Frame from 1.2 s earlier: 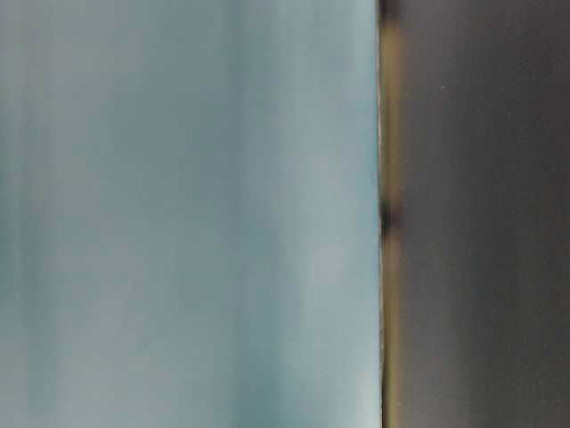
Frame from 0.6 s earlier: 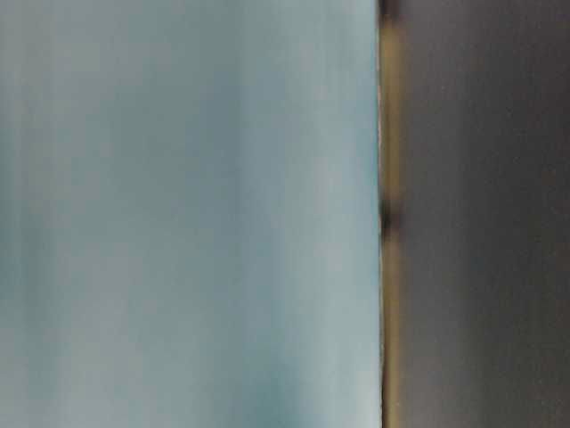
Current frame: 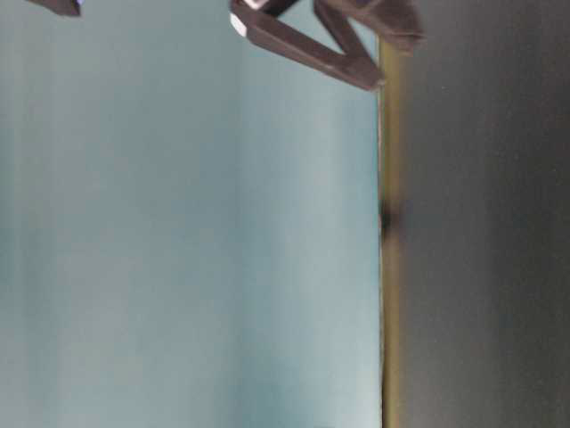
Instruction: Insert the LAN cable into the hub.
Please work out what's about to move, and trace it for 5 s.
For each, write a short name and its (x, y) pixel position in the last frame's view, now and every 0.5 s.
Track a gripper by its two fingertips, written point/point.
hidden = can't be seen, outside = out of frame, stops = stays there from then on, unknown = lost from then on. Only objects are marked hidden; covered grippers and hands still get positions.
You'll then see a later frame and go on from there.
grey Anker hub: hidden hidden hidden hidden (553, 355) (549, 349) (533, 344) (511, 342) (510, 339) (519, 342) (526, 349)
blue LAN cable: hidden hidden hidden hidden hidden hidden hidden (558, 169) (547, 148) (540, 140) (539, 147)
right gripper: (379, 86)/(417, 45) (394, 88)/(428, 49) (391, 91)/(425, 54) (391, 92)/(423, 57) (516, 104)/(531, 62) (568, 146)/(568, 112) (567, 164)/(568, 143) (563, 173)/(568, 167) (547, 184)/(557, 183) (537, 204)/(547, 202) (535, 228)/(544, 226)
left gripper: outside (495, 419)/(517, 426) (533, 410)/(544, 426) (568, 401)/(568, 426) (557, 407)/(568, 423) (538, 402)/(566, 413) (519, 397)/(551, 408) (498, 396)/(533, 406) (497, 394)/(531, 405) (505, 396)/(538, 407) (513, 401)/(543, 412)

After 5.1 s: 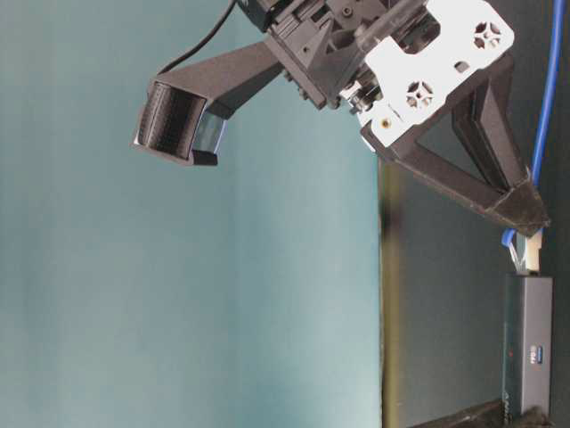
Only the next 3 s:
grey Anker hub: (527, 350) (525, 343) (542, 332) (549, 320) (557, 309) (560, 315) (563, 321)
blue LAN cable: (539, 148) (541, 148) (555, 205) (559, 213) (564, 220) (564, 231) (565, 242)
right gripper: (534, 232)/(543, 229) (535, 232)/(545, 229) (556, 232)/(567, 228) (563, 223)/(568, 220) (568, 215)/(568, 212) (568, 228)/(568, 225) (568, 241)/(568, 238)
left gripper: (514, 402)/(544, 413) (511, 394)/(543, 406) (524, 381)/(558, 393) (532, 367)/(564, 378) (541, 353)/(568, 364) (547, 363)/(568, 375) (554, 372)/(568, 385)

